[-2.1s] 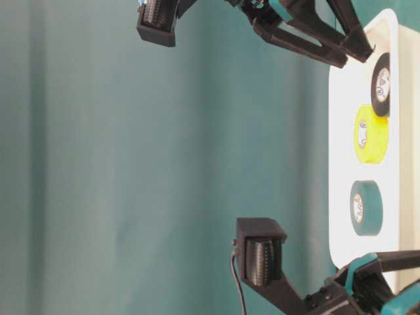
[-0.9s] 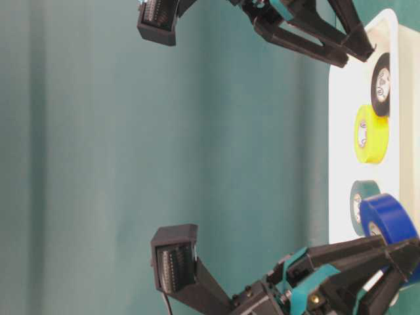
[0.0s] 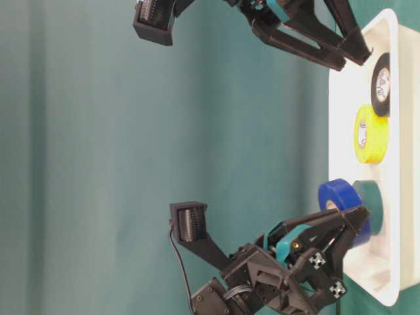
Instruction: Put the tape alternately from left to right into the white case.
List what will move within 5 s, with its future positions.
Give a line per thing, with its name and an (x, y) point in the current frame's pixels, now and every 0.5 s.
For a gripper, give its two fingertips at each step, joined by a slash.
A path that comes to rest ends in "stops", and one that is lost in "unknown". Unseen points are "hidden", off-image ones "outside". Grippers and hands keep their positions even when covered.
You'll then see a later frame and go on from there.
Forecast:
blue tape roll: (345, 214) (346, 215) (383, 203) (390, 202) stops
robot's left gripper: (348, 207)/(351, 207) (349, 207)/(352, 207) (334, 210)/(376, 214) (338, 214)/(380, 220) (342, 216)/(387, 224) (343, 217)/(388, 225) (344, 216)/(388, 224) (339, 214)/(385, 225) (362, 230)/(410, 246) (364, 232)/(412, 250) (367, 235)/(416, 254)
robot's right gripper: (357, 63)/(337, 69) (357, 64)/(337, 69) (357, 63)/(337, 69) (357, 63)/(337, 69) (383, 43)/(356, 60) outside/(395, 8) outside outside outside outside outside

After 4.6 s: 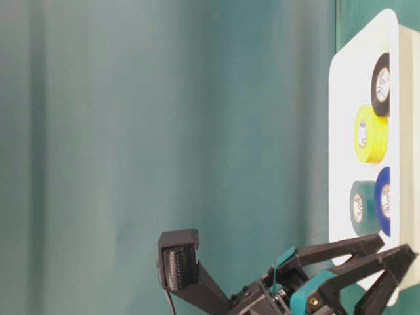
red tape roll: hidden hidden hidden hidden hidden (368, 55) (350, 71) (335, 84) (336, 84) (340, 86) (354, 90)
robot's left gripper: (364, 232)/(413, 250) (367, 235)/(417, 255) (367, 235)/(417, 255) (370, 238)/outside (372, 240)/outside (373, 240)/outside stops
robot's right gripper: outside outside outside outside outside/(419, 8) (341, 75)/(332, 74) (311, 82)/(305, 78) (324, 94)/(319, 88) (324, 92)/(319, 87) (329, 96)/(315, 83) (333, 95)/(317, 80)

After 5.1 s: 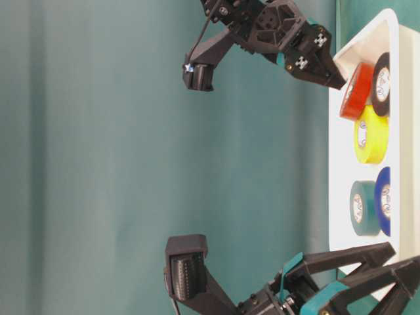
robot's left gripper: (375, 240)/outside (375, 240)/outside (375, 240)/outside (375, 240)/outside (375, 240)/outside (386, 256)/outside (407, 297)/outside outside outside outside outside
robot's right gripper: (335, 93)/(320, 78) (338, 84)/(321, 76) (359, 67)/(336, 74) (393, 42)/(360, 67) (400, 36)/(366, 63) (400, 36)/(366, 62) (402, 36)/(367, 62) (407, 35)/(372, 62) (408, 35)/(373, 61) (411, 35)/(375, 61) (415, 34)/(379, 61)

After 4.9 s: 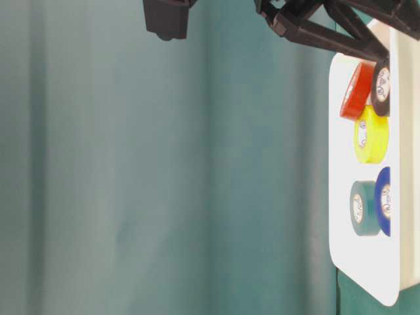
white tape roll: hidden hidden hidden hidden hidden (379, 235) (352, 169) (341, 143) (355, 142) (365, 147) (365, 147)
robot's left gripper: outside outside outside outside (388, 307)/(392, 310) (350, 223)/(353, 224) (322, 160)/(324, 159) (321, 145)/(324, 144) (320, 143)/(327, 140) (312, 152)/(345, 139) (308, 163)/(341, 152)
robot's right gripper: (415, 34)/(379, 61) (415, 34)/(379, 61) (416, 34)/(379, 61) (416, 34)/(380, 61) (416, 34)/(380, 61) (416, 34)/(380, 61) outside/(386, 60) stops

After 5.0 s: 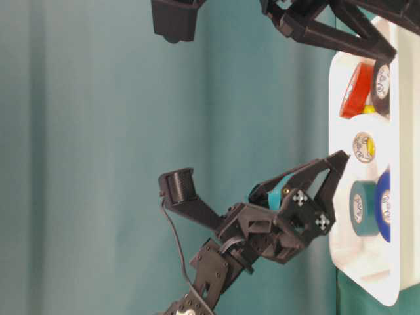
robot's left gripper: (308, 163)/(341, 152) (324, 179)/(366, 181) (358, 221)/(416, 252) (382, 252)/outside (379, 250)/outside (366, 266)/outside (342, 311)/outside outside outside outside outside
robot's right gripper: outside/(386, 60) outside/(386, 61) outside/(385, 62) outside/(385, 62) outside/(385, 62) outside/(385, 61) (400, 4)/(367, 36) outside/(349, 18) outside outside outside

